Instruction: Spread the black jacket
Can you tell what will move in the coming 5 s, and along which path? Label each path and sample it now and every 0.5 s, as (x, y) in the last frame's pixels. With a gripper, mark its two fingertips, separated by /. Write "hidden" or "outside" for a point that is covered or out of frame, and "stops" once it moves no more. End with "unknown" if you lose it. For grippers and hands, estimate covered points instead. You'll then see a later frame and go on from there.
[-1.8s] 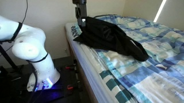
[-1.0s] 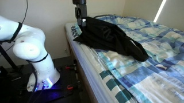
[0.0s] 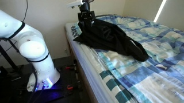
gripper: (92, 27)/(84, 26) (93, 32)/(85, 31) (93, 31)/(85, 31) (94, 27)/(85, 28) (87, 18)/(78, 22) (87, 21)/(79, 24) (90, 28)/(82, 30) (91, 33)/(83, 34) (90, 36)/(84, 37) (89, 37)/(87, 37) (91, 32)/(91, 32)

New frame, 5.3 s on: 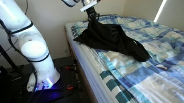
black jacket: (112, 39) (112, 39) (112, 38) (113, 37) (114, 37) (115, 36) (116, 37) (117, 37) (118, 37) stops
gripper: (98, 26)/(97, 26) (106, 20)/(105, 21) (106, 21)/(105, 21) (110, 20)/(110, 20) (120, 13)/(120, 13) (120, 14)/(119, 14) (120, 14)/(120, 15) (124, 16)/(123, 16) (128, 15)/(127, 16) stops

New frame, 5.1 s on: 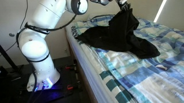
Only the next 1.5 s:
gripper: (128, 15)/(128, 15) (130, 14)/(127, 16) (131, 5)/(124, 12) outside/(120, 4)

